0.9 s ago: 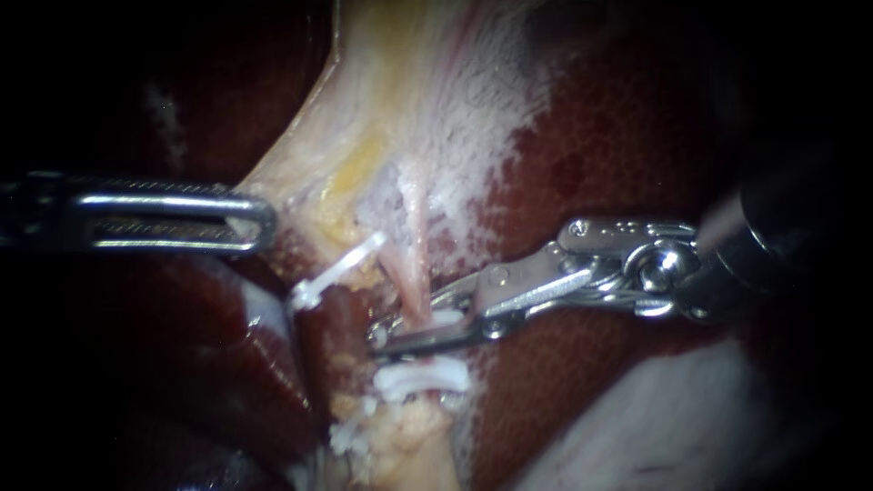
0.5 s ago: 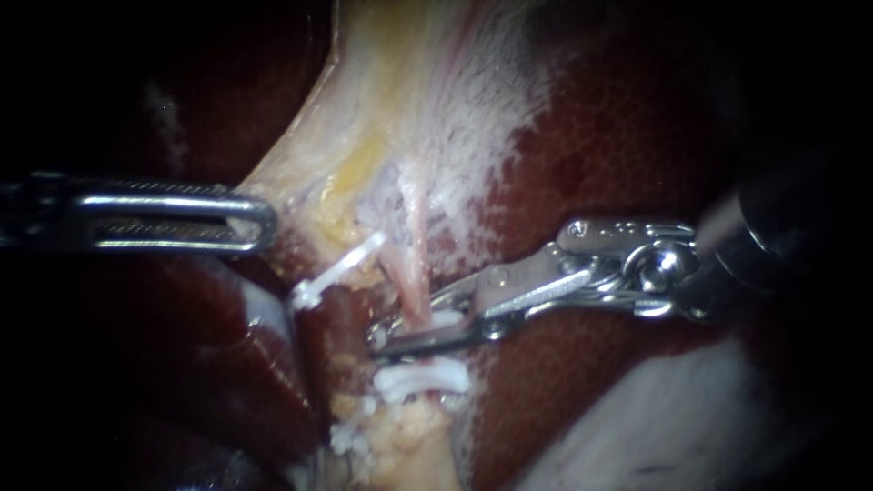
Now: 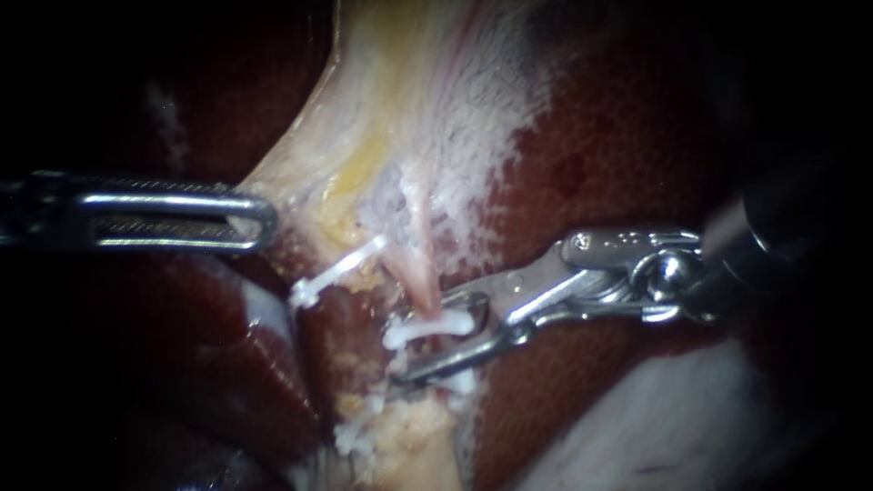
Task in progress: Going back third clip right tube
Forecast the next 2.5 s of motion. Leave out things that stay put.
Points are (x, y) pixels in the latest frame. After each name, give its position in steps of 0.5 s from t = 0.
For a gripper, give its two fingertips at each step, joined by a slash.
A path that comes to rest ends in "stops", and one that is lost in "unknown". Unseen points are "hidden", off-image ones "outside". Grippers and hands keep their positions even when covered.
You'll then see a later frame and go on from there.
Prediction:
gallbladder: (391, 134) (391, 133) (390, 130) (398, 128) (413, 128) (417, 128)
white surgical clip: (337, 273) (335, 269) (335, 263) (352, 259) (385, 262) (394, 265)
left gripper: (270, 213)/(274, 229) (268, 209)/(272, 225) (267, 200)/(273, 215) (286, 199)/(292, 213) (336, 211)/(340, 224) (341, 217)/(345, 229)
right gripper: (398, 310)/(394, 381) (454, 269)/(469, 350) (520, 237)/(529, 330) (528, 235)/(536, 330) stops

